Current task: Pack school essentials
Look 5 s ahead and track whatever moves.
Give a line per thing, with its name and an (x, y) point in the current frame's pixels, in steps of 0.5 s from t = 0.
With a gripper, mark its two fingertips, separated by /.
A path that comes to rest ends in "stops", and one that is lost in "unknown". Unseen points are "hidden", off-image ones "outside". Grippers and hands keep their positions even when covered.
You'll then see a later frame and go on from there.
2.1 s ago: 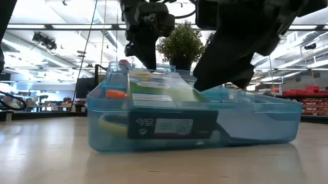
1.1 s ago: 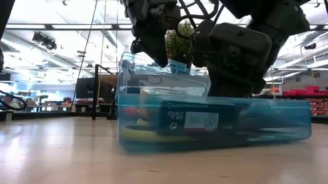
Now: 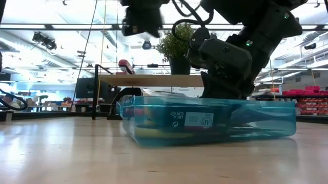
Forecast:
translucent blue pencil box: (208, 121) (208, 121) (209, 121) (209, 121) (210, 120) (209, 117) (197, 104) (197, 103) (194, 101) stops
green and yellow crayon box: (186, 114) (185, 115) (184, 115) (184, 115) (185, 115) (186, 115) (182, 114) (186, 115) (189, 115) (199, 115) (207, 116)
robot's left gripper: (162, 34)/(165, 24) (82, 83)/(82, 82) (96, 117)/(96, 117) (124, 117)/(124, 117) (136, 123)/(136, 123) (160, 100)/(160, 100) (170, 81)/(170, 81) (164, 84)/(164, 84) (164, 85)/(165, 85) (166, 84)/(166, 84) (165, 81)/(165, 81)
robot's right gripper: (200, 133)/(203, 134) (202, 134)/(205, 135) (201, 133)/(205, 135) (200, 133)/(204, 134) (199, 132)/(203, 134) (197, 132)/(201, 133) (193, 131)/(197, 132) (194, 120)/(198, 121) (193, 74)/(198, 81) (264, 61)/(265, 69) (277, 56)/(279, 64)

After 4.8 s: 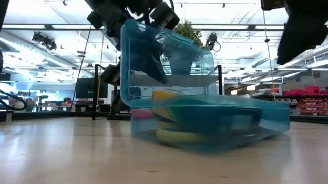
translucent blue pencil box: (195, 100) (195, 100) (192, 97) (182, 103) (172, 109) (169, 113) (169, 113) (177, 113) stops
green and yellow crayon box: (205, 116) (210, 116) (205, 116) (189, 115) (173, 113) (168, 113) (168, 113) (176, 113) stops
robot's left gripper: (165, 82)/(165, 82) (166, 81)/(166, 81) (174, 75)/(174, 74) (176, 71)/(176, 71) (173, 84)/(174, 84) (173, 97)/(174, 96) (174, 97)/(174, 97) (178, 92)/(179, 91) (176, 55)/(176, 54) outside (128, 10)/(129, 9)
robot's right gripper: (279, 58)/(279, 65) (300, 96)/(301, 104) (279, 133)/(278, 138) (232, 122)/(237, 126) (231, 126)/(233, 129) (226, 51)/(227, 63) (200, 78)/(203, 86) (208, 82)/(211, 90) (228, 67)/(230, 70) (216, 91)/(220, 96) (210, 90)/(213, 96)

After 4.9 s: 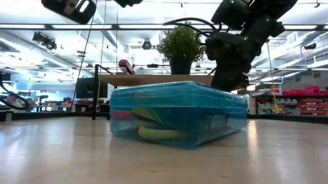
translucent blue pencil box: (177, 113) (177, 113) (177, 113) (177, 113) (177, 113) (176, 113) (178, 113) (195, 113) (198, 113) (189, 113) (183, 113)
green and yellow crayon box: (176, 113) (176, 113) (176, 113) (176, 113) (176, 113) (176, 113) (175, 115) (175, 116) (167, 116) (157, 116) (155, 116)
robot's left gripper: outside (146, 61)/(150, 57) (184, 57)/(184, 56) (178, 68)/(178, 67) (174, 80)/(175, 80) (172, 85)/(173, 84) (163, 96)/(164, 96) (158, 103)/(158, 103) (160, 107)/(160, 107) (153, 100)/(153, 100) (147, 100)/(147, 100)
robot's right gripper: (211, 92)/(215, 98) (212, 76)/(212, 85) (217, 70)/(210, 74) (213, 77)/(206, 80) (205, 75)/(205, 75) (205, 94)/(205, 94) (212, 98)/(212, 98) (221, 96)/(221, 96) (230, 93)/(230, 93) (232, 93)/(232, 93) (223, 97)/(222, 97)

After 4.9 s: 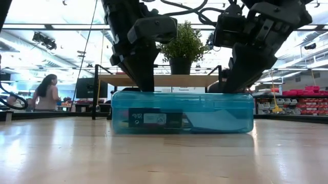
robot's left gripper: (148, 100)/(148, 100) (147, 100)/(148, 100) (149, 100)/(150, 100) (149, 97)/(151, 97) (158, 63)/(159, 62) (159, 30)/(160, 29) outside outside outside (146, 2)/(146, 2) (107, 33)/(107, 33)
robot's right gripper: (224, 96)/(224, 97) (227, 96)/(227, 96) (230, 95)/(230, 95) (229, 95)/(229, 96) (220, 47)/(220, 47) (246, 49)/(246, 49) (224, 89)/(223, 89) (218, 95)/(217, 95) (221, 76)/(221, 76) (244, 48)/(244, 48) (259, 49)/(259, 50)

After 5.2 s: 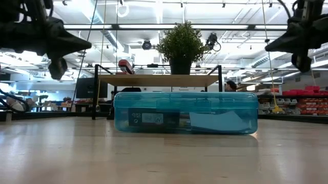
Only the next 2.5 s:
robot's left gripper: (93, 44)/(93, 44) (76, 44)/(76, 44) (74, 48)/(74, 48) (77, 37)/(77, 36) (74, 46)/(74, 46) (75, 48)/(74, 45)
robot's right gripper: (264, 50)/(264, 51) (269, 59)/(269, 60) (257, 54)/(257, 54) (252, 48)/(252, 48) (255, 67)/(255, 67) (254, 63)/(254, 63)

